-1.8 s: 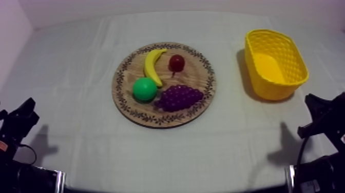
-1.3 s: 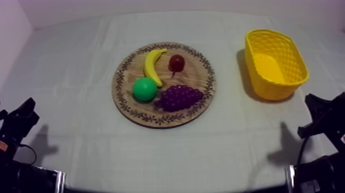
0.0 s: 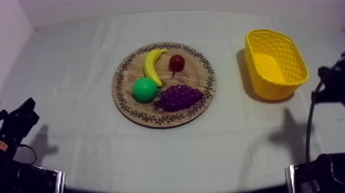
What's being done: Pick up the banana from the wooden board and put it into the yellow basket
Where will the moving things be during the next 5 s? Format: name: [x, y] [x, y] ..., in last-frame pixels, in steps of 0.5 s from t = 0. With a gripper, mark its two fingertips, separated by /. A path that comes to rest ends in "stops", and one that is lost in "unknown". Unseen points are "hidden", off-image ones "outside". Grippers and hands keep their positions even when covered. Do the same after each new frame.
robot's right gripper: [320, 69]/[321, 69] [298, 10]/[298, 10] [240, 4]/[240, 4] [189, 32]/[189, 31] [154, 49]/[155, 49] [149, 53]/[150, 53] [145, 46]/[146, 46] [150, 50]/[151, 50] [136, 58]/[167, 51] [136, 58]/[170, 51] [135, 69]/[166, 61]

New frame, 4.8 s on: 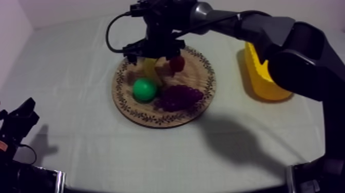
yellow banana: [153, 66] [153, 66] [153, 66] [154, 69] [155, 69] [157, 53] [190, 13] [267, 1] [282, 17] [279, 38] [276, 54]
robot's right gripper: [134, 64]/[167, 56] [135, 70]/[165, 62] [136, 68]/[165, 59] [141, 67]/[156, 62] [142, 67]/[153, 63] [143, 53]/[155, 49] [172, 7]/[186, 6] outside [280, 16]/[292, 18] [268, 37]/[280, 39] [263, 48]/[275, 49]

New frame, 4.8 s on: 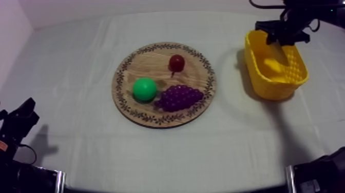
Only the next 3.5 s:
yellow banana: [278, 51] [273, 58] [269, 65] stops
robot's right gripper: [264, 43]/[276, 44] [263, 56]/[274, 57] [261, 58]/[276, 60] [271, 50]/[273, 50] [296, 34]/[296, 34] [302, 80]/[303, 80] [306, 103]/[306, 103] [314, 100]/[314, 100]

